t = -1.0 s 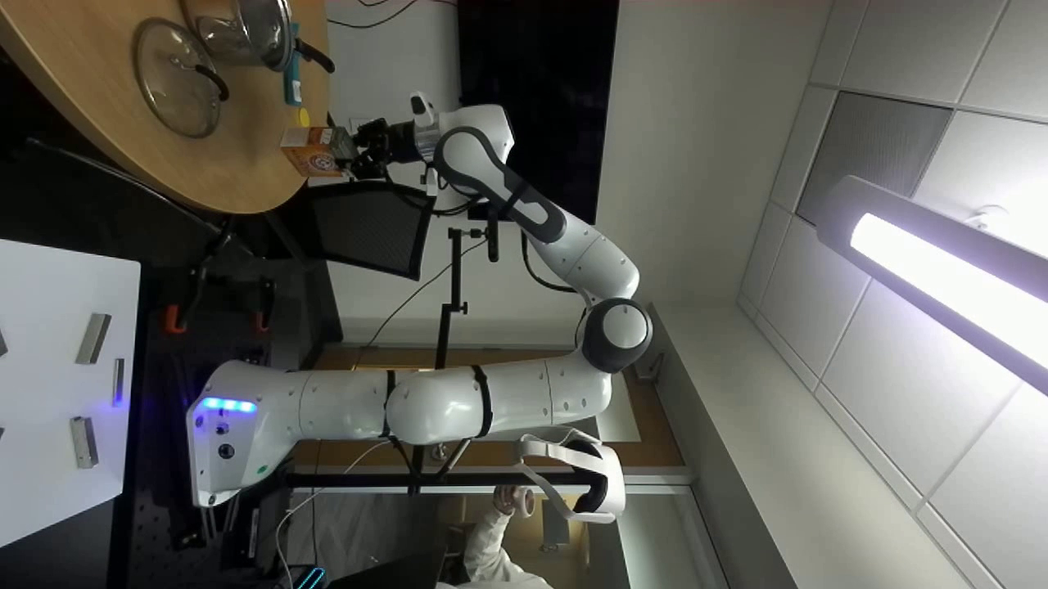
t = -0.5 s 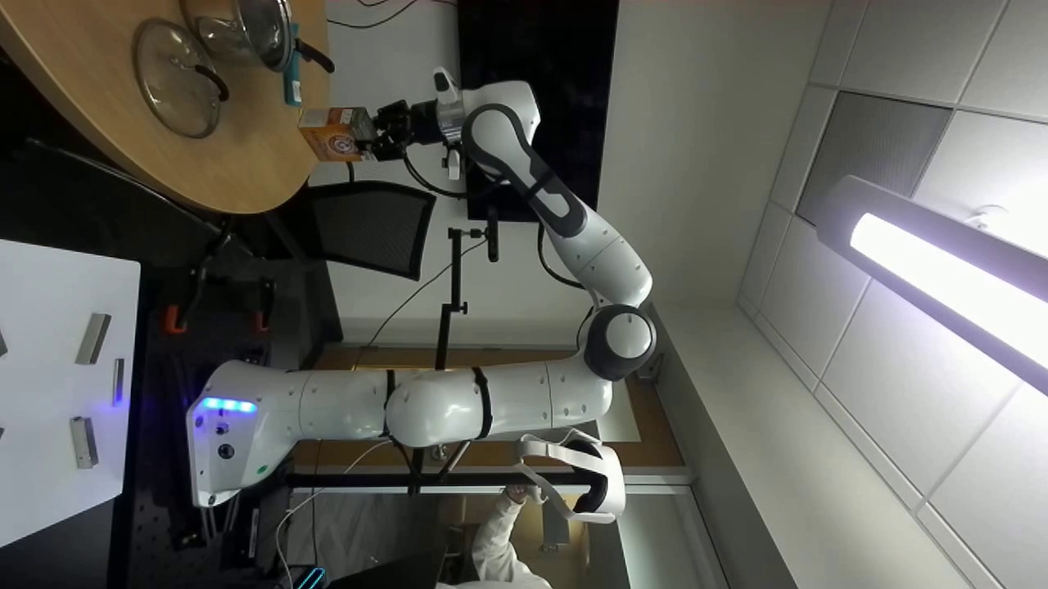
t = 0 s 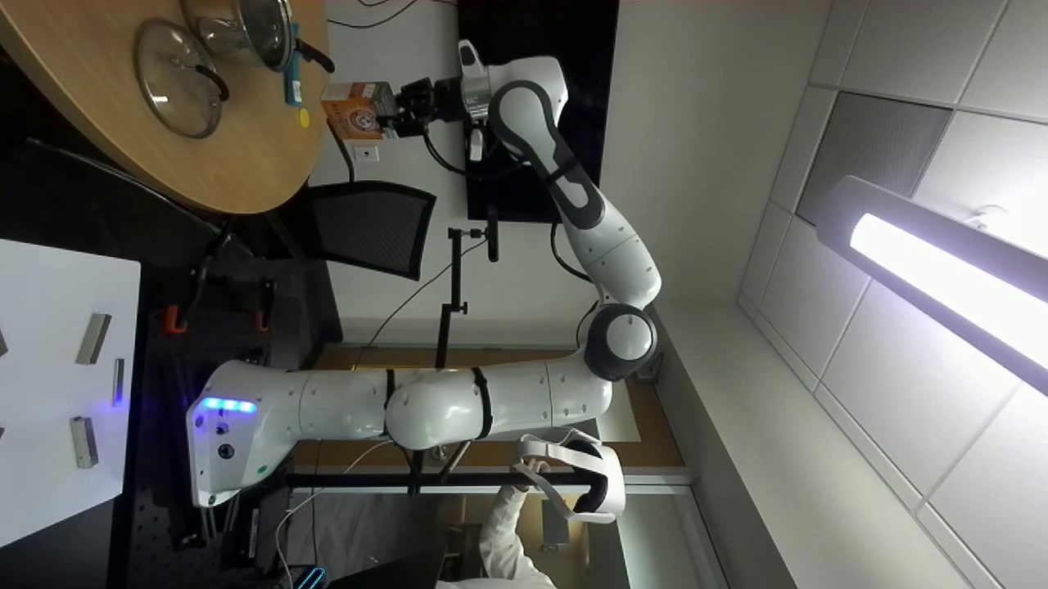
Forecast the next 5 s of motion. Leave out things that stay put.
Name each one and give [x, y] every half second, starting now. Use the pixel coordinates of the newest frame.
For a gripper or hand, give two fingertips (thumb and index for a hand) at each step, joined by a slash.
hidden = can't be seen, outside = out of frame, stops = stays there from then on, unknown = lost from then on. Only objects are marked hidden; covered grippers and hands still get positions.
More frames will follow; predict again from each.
orange baking soda box: [359, 110] [365, 97] [367, 85] [371, 62] [375, 39] [380, 21] hidden hidden hidden hidden [351, 61]
human hand: [535, 468]/[530, 460] [530, 467]/[525, 459] [527, 476]/[519, 468] [516, 481]/[504, 477] [505, 486]/[489, 486] [496, 491]/[478, 495] [491, 501]/[476, 506] [489, 504]/[475, 510] [495, 493]/[480, 496] [507, 485]/[494, 480] [510, 481]/[499, 471]
gripper: [380, 105]/[376, 121] [386, 91]/[382, 106] [387, 77]/[381, 94] [381, 43]/[375, 65] [388, 18]/[382, 44] [387, 20]/[384, 48] [390, 22]/[390, 50] [388, 14]/[391, 44] [379, 23]/[382, 53] [361, 45]/[362, 73] [366, 48]/[363, 74]

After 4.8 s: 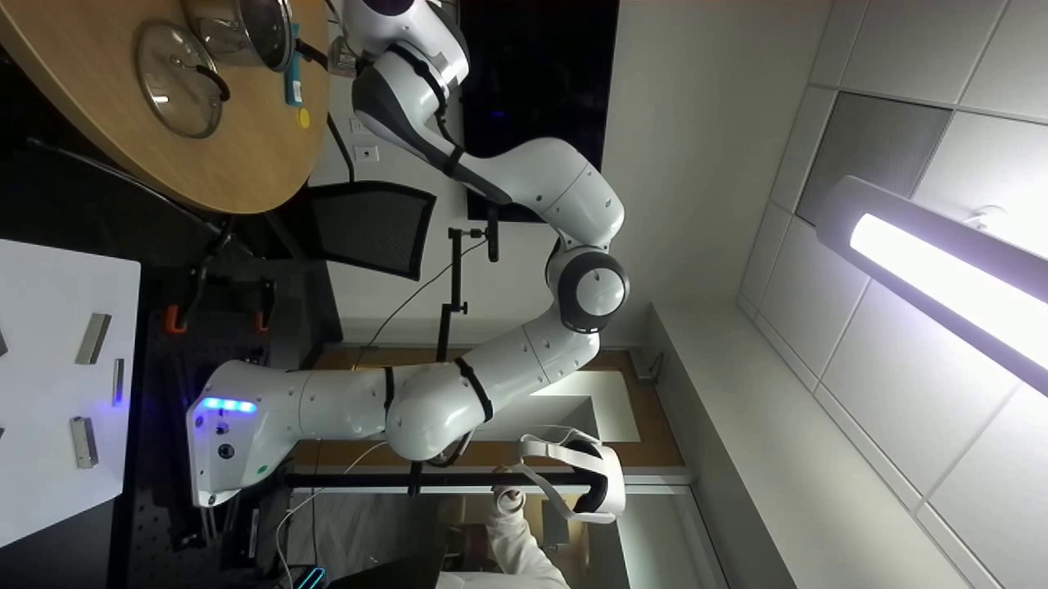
orange baking soda box: [357, 54] [342, 72] [327, 91] [311, 104] [290, 108] [271, 113] [265, 119] stops
human hand: [514, 479]/[503, 470] [503, 483]/[493, 473] [492, 487]/[483, 477] [483, 490]/[475, 480] [478, 492]/[470, 482] [473, 495]/[466, 485] [469, 496]/[464, 487] [467, 498]/[462, 488] [478, 498]/[473, 487] [509, 497]/[504, 487] [527, 503]/[522, 492]
gripper: [362, 47]/[360, 73] [360, 62]/[355, 86] [354, 89]/[349, 109] [326, 95]/[320, 112] [310, 98]/[305, 114] [296, 105]/[290, 120] [287, 112]/[281, 127] [287, 111]/[281, 125] [292, 105]/[279, 131] [311, 99]/[298, 125] [363, 88]/[348, 108]

